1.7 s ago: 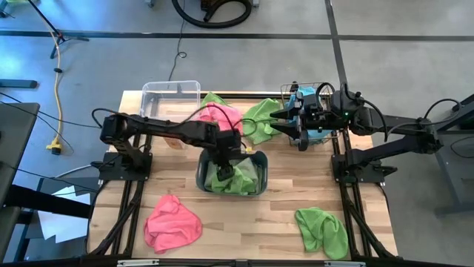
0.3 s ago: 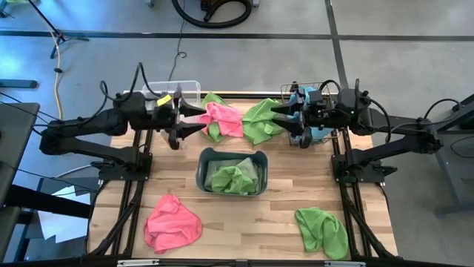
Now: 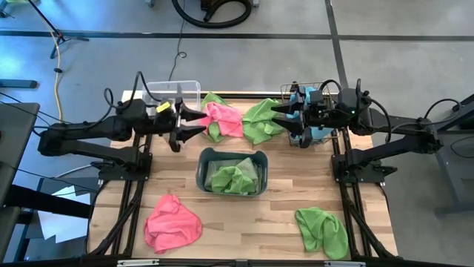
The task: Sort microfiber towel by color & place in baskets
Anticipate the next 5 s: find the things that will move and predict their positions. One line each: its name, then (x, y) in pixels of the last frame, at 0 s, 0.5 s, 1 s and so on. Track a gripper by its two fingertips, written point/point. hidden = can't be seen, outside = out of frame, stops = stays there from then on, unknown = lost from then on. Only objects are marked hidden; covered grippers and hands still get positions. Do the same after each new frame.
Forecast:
pink microfiber towel: (172, 225) (172, 225) (172, 225) (172, 225) (172, 225) (172, 225) (172, 225) (172, 224) (172, 223) (176, 218) (179, 212)
robot's left gripper: (207, 116)/(206, 127) (200, 133)/(198, 144) (175, 191)/(171, 202) (168, 215)/(166, 227) (168, 219)/(168, 230) (171, 222)/(171, 233) (170, 218)/(171, 229) (170, 219)/(170, 225) (171, 221)/(171, 222) (169, 223)/(169, 223) (169, 215)/(169, 215)
robot's right gripper: (272, 119)/(271, 109) (272, 119)/(271, 109) (263, 124)/(263, 114) stops

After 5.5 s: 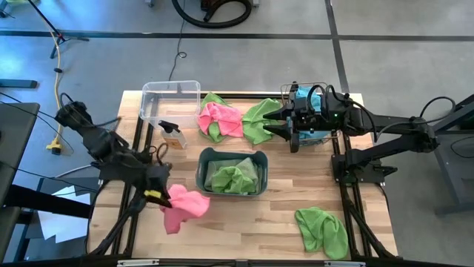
pink microfiber towel: (183, 207) (193, 194) (203, 181) (223, 149) (230, 142) (223, 127) (194, 87) (172, 88) (175, 103) (174, 110) (174, 112)
robot's left gripper: (173, 205)/(173, 205) (179, 189)/(179, 189) (197, 170)/(197, 170) (219, 140)/(219, 140) (223, 132)/(223, 132) (219, 109)/(219, 109) (190, 71)/(190, 71) (169, 65)/(169, 65) (172, 91)/(172, 91) (168, 103)/(168, 103) (172, 108)/(172, 108)

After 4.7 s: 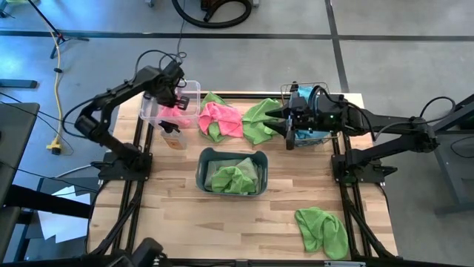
robot's left gripper: (170, 106)/(170, 106) (176, 106)/(176, 106) (180, 109)/(180, 109) (180, 110)/(181, 110) (178, 109)/(184, 110) (177, 110)/(185, 110) (177, 99)/(185, 100) (172, 87)/(181, 89) (164, 72)/(173, 72) (166, 65)/(175, 67) (169, 51)/(177, 55)

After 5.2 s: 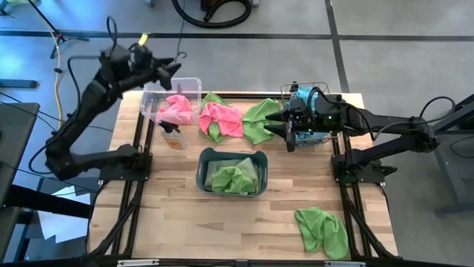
robot's left gripper: (174, 60)/(180, 64) (182, 71)/(185, 76) (202, 112)/(199, 120) (207, 136)/(207, 148) (205, 128)/(206, 141) (204, 126)/(205, 138) (204, 121)/(206, 133) (204, 121)/(207, 132) stops
robot's right gripper: (264, 127)/(265, 118) (263, 125)/(265, 116) (263, 124)/(264, 115) (263, 120)/(263, 111) (263, 120)/(263, 111) (264, 124)/(263, 115) (275, 175)/(274, 168) (310, 197)/(316, 193) (322, 215)/(330, 211) (324, 231)/(332, 229) (325, 225)/(333, 223)

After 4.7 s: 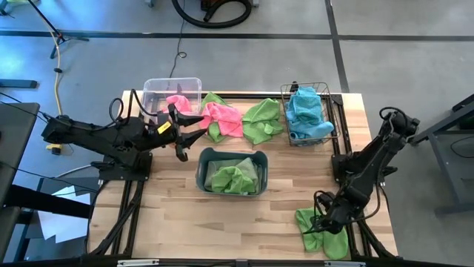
green microfiber towel: (322, 231) (322, 232) (322, 232) (322, 233) (322, 234) (307, 224) (273, 196) (261, 160) (252, 136) (250, 132) (236, 149)
robot's left gripper: (204, 118)/(207, 129) (205, 120)/(207, 130) (205, 120)/(207, 131) (205, 120)/(207, 131) (205, 120)/(207, 131) (201, 117)/(203, 128) (196, 113)/(198, 123) stops
robot's right gripper: (327, 230)/(335, 227) (324, 224)/(333, 222) (319, 227)/(328, 225) (319, 227)/(327, 224) (320, 225)/(321, 225) (309, 219)/(309, 219) (280, 196)/(280, 196) (259, 161)/(259, 161) (260, 135)/(260, 135) (257, 130)/(257, 130) (236, 142)/(236, 142)

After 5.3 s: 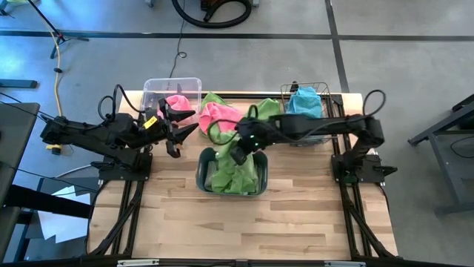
green microfiber towel: (236, 162) (237, 176) (235, 178) (232, 180) stops
robot's left gripper: (196, 112)/(198, 123) (191, 110)/(193, 121) (186, 107)/(188, 118) (185, 107)/(188, 118) (185, 107)/(188, 118) (185, 107)/(188, 119) (186, 108)/(189, 119) (184, 107)/(187, 118) (183, 104)/(186, 115) (183, 104)/(186, 114) (187, 111)/(189, 122)
robot's right gripper: (234, 147)/(234, 147) (234, 167)/(234, 167) (235, 176)/(235, 176) (230, 180)/(233, 180) (224, 179)/(233, 176) (226, 179)/(235, 175) (227, 175)/(235, 169) (246, 158)/(252, 148) (275, 152)/(283, 144) (273, 142)/(278, 135) (264, 135)/(265, 124)

